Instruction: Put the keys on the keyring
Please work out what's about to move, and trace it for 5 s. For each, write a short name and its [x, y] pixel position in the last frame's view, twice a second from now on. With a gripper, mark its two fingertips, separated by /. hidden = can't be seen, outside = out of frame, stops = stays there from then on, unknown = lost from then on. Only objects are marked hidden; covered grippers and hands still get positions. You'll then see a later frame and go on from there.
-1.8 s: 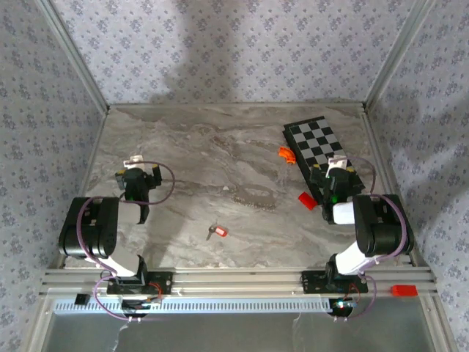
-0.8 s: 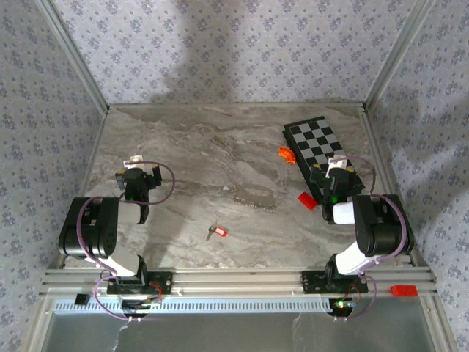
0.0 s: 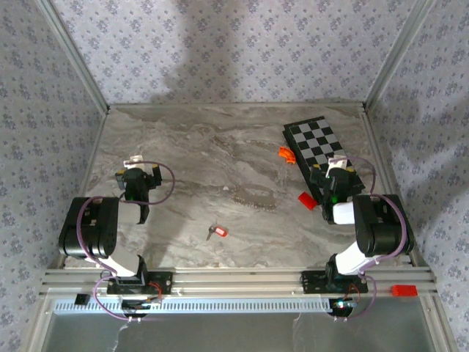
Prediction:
robot's left gripper: [125, 172]/[151, 167] [125, 172]/[151, 167] [125, 172]/[151, 167] [125, 172]/[151, 167] [126, 171]/[151, 167] [123, 163]/[149, 156] [164, 173]/[185, 172] [172, 176]/[192, 180] [177, 176]/[196, 182] stops
robot's right gripper: [319, 166]/[345, 170] [319, 166]/[345, 170] [319, 166]/[345, 170] [319, 166]/[345, 170] [318, 166]/[344, 170] [304, 145]/[331, 148] [241, 179]/[262, 167] [233, 191]/[244, 182] [233, 192]/[238, 188] [234, 195]/[238, 192] [233, 194]/[236, 192]

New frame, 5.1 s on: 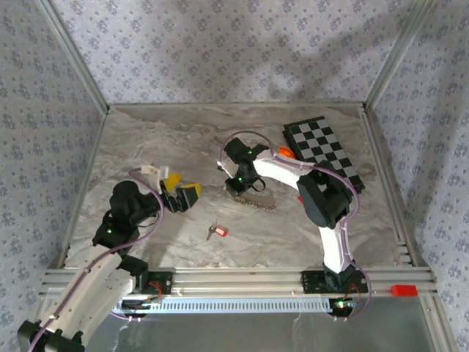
metal keyring plate with rings: [254, 197] [254, 197] [254, 197] [254, 197] [234, 186] [239, 185] [218, 196] [222, 201] [226, 206] [229, 207] [231, 208]
robot's left gripper: [180, 176]/[198, 184] [181, 176]/[199, 185] [182, 176]/[199, 186] [182, 176]/[199, 186] [186, 172]/[202, 186] [203, 180]/[211, 201] [213, 190]/[218, 209] [216, 188]/[221, 200] [219, 186]/[222, 193] [222, 189]/[224, 196] [224, 189]/[226, 193]
robot's right gripper: [233, 194]/[236, 191] [232, 195]/[235, 192] [234, 194]/[235, 193] [234, 193]/[234, 193] [229, 176]/[229, 176] [226, 170]/[226, 169] [229, 183]/[229, 183] [229, 190]/[229, 190] stops

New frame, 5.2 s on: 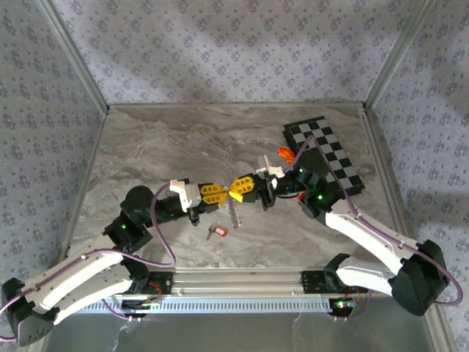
metal keyring plate with rings: [232, 208] [231, 207] [228, 206] [233, 218] [231, 216] [232, 210] [234, 212] [235, 214] [235, 215] stops
robot's left gripper: [225, 190]/[226, 193] [225, 191]/[225, 191] [227, 198]/[227, 198] [229, 206]/[229, 206] [229, 206]/[229, 206] [224, 202]/[226, 213] [225, 196]/[228, 206] [229, 193]/[231, 200] [231, 197]/[231, 197] [230, 198]/[230, 198] [229, 205]/[229, 205]
robot's right gripper: [230, 192]/[230, 192] [230, 199]/[230, 189] [234, 201]/[236, 190] [233, 208]/[235, 200] [233, 207]/[233, 207] [236, 199]/[236, 199] [237, 196]/[237, 195] [237, 198]/[237, 198] [236, 198]/[236, 198] [235, 205]/[235, 197] [234, 209]/[235, 202]

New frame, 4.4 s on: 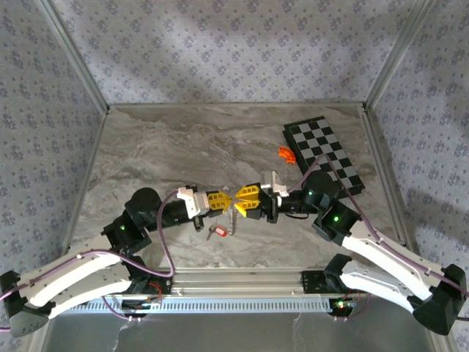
robot's left gripper: [231, 199]/[231, 199] [230, 204]/[230, 204] [228, 207]/[228, 207] [228, 206]/[228, 209] [221, 205]/[222, 211] [227, 203]/[229, 209] stops
robot's right gripper: [235, 205]/[236, 197] [234, 208]/[235, 201] [232, 211]/[233, 204] [231, 210]/[231, 209] [233, 206]/[234, 205] stops

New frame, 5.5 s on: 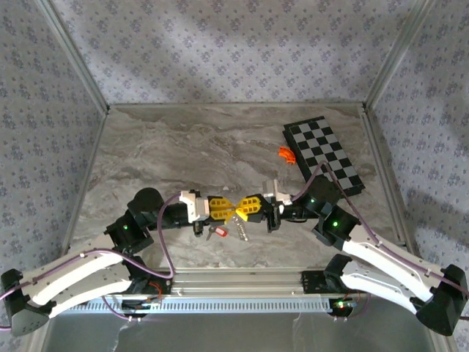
robot's left gripper: [234, 206]/[235, 210] [233, 209]/[233, 209] [230, 209]/[230, 209] [229, 210]/[229, 210] [229, 211]/[229, 211] [222, 208]/[224, 216] [226, 207]/[227, 215] [232, 209]/[233, 217] [232, 211]/[233, 215] [231, 211]/[231, 211] [227, 213]/[227, 213]

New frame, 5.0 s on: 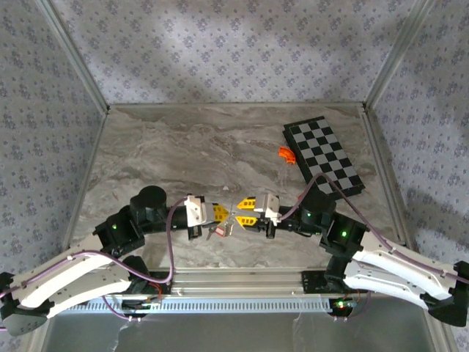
metal keyring plate with rings: [230, 220] [230, 222] [231, 223] [232, 227] [229, 224] [230, 226] [230, 228] [228, 226] [226, 227] [219, 226] [210, 217]
robot's left gripper: [227, 213]/[227, 213] [227, 214]/[227, 214] [224, 211]/[225, 216] [224, 213]/[225, 221] [227, 212]/[228, 220] [228, 213]/[229, 219] [229, 216]/[229, 216] [228, 214]/[228, 214] [223, 217]/[223, 217] [217, 215]/[217, 215] [206, 209]/[206, 209]
robot's right gripper: [236, 217]/[238, 208] [233, 219]/[233, 214] [232, 218]/[232, 218] [233, 216]/[233, 216] [232, 218]/[232, 217] [231, 218]/[231, 218] [231, 218]/[231, 218] [233, 224]/[234, 206] [242, 196]/[254, 182] [230, 216]/[240, 209] [215, 222]/[224, 217]

